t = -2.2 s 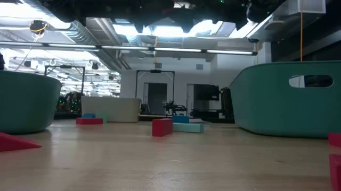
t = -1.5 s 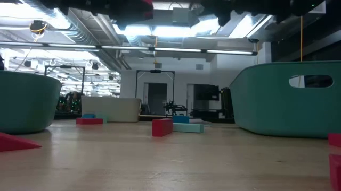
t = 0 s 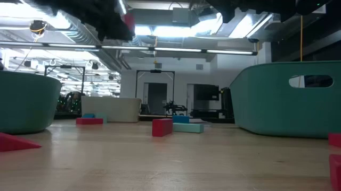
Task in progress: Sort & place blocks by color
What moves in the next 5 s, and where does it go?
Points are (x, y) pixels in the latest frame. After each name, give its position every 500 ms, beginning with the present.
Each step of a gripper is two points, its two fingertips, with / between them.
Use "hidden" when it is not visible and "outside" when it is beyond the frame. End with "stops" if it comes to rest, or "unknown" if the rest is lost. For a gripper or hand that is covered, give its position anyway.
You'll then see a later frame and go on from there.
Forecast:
small red block: (128, 22) (124, 55) (120, 87) (118, 99) (118, 99) hidden hidden hidden hidden hidden hidden
robot's left gripper: (132, 40)/(134, 38) (120, 75)/(123, 74) (111, 101)/(114, 100) (109, 108)/(113, 107) (107, 108)/(112, 108) (108, 107)/(114, 105) (140, 34)/(142, 28) (137, 2)/outside outside (134, 3)/outside (125, 40)/(128, 35)
robot's right gripper: outside outside outside outside outside outside outside/(204, 4) stops

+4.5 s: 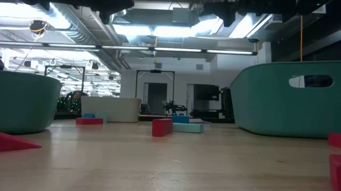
red rectangular block: (90, 121) (90, 121) (90, 121) (90, 121) (90, 121) (90, 121) (89, 121) (88, 119) (104, 90) (145, 24) (147, 22)
robot's left gripper: (134, 3)/outside (125, 40)/(128, 35) (102, 92)/(107, 90) (91, 113)/(96, 112) (91, 119)/(97, 119) (89, 122)/(94, 123) (88, 123)/(92, 123) (87, 123)/(90, 123) (104, 102)/(106, 100) (150, 24)/(150, 19) (149, 8)/(148, 2)

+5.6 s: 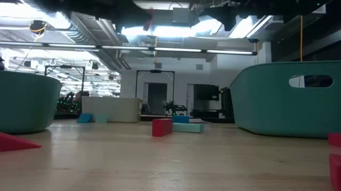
red rectangular block: (149, 20) (122, 62) hidden hidden hidden hidden hidden hidden hidden hidden hidden
robot's left gripper: (150, 22)/(152, 19) (120, 62)/(123, 61) (113, 94)/(117, 94) (115, 111)/(118, 111) (117, 111)/(121, 111) (117, 110)/(123, 109) (130, 83)/(137, 80) (151, 19)/(151, 9) (135, 6)/outside stops
robot's right gripper: outside/(204, 10) outside/(204, 10) outside/(202, 15) (206, 7)/(199, 23) (206, 7)/(199, 23) (206, 7)/(199, 23) (206, 7)/(199, 23) (206, 4)/(198, 20) (206, 2)/(198, 19) (206, 2)/(198, 19) (205, 12)/(195, 30)

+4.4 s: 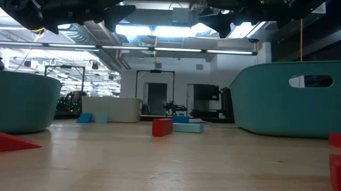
red rectangular block: (163, 127) (163, 127) (163, 127) (163, 127) (163, 127) (163, 127) (163, 127) (163, 126) (165, 77) (175, 41) (179, 24)
robot's right gripper: (206, 2)/(198, 19) (206, 7)/(197, 26) (192, 25)/(178, 46) (175, 68)/(155, 81) (178, 131)/(154, 126) (174, 139)/(155, 135) (168, 139)/(161, 137) (168, 137)/(162, 136) (161, 71)/(157, 73) (175, 40)/(173, 42) (173, 20)/(173, 23)

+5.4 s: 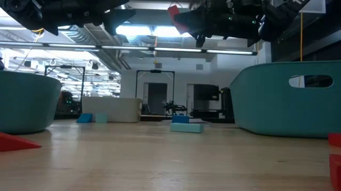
red rectangular block: (178, 20) (178, 19) (174, 25) (169, 33) stops
robot's left gripper: (136, 11)/outside (138, 16)/(133, 6) (156, 25)/(154, 17) (165, 28)/(164, 19) (167, 30)/(166, 22) (168, 30)/(167, 22) (168, 29)/(167, 25) stops
robot's right gripper: (173, 17)/(173, 20) (173, 16)/(173, 19) (169, 21)/(169, 25) (162, 31)/(161, 34) (162, 30)/(161, 33) (162, 30)/(161, 33) (162, 30)/(161, 33) (162, 30)/(161, 34) (162, 28)/(161, 34) (162, 27)/(161, 38) (162, 29)/(161, 42)

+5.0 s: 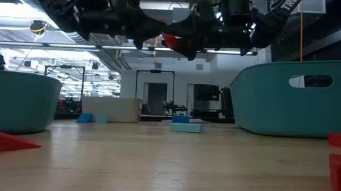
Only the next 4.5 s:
red rectangular block: (168, 34) (152, 30) (134, 24) (127, 19) (129, 31) hidden hidden hidden hidden hidden
robot's left gripper: (167, 29)/(167, 27) (152, 23)/(151, 21) (132, 17)/(131, 15) (125, 11)/(124, 8) (130, 32)/(130, 31) (121, 67)/(123, 67) (115, 98)/(117, 97) (116, 104)/(118, 104) stops
robot's right gripper: (162, 29)/(161, 42) (164, 31)/(164, 42) (198, 20)/(195, 33) (202, 13)/(198, 26) stops

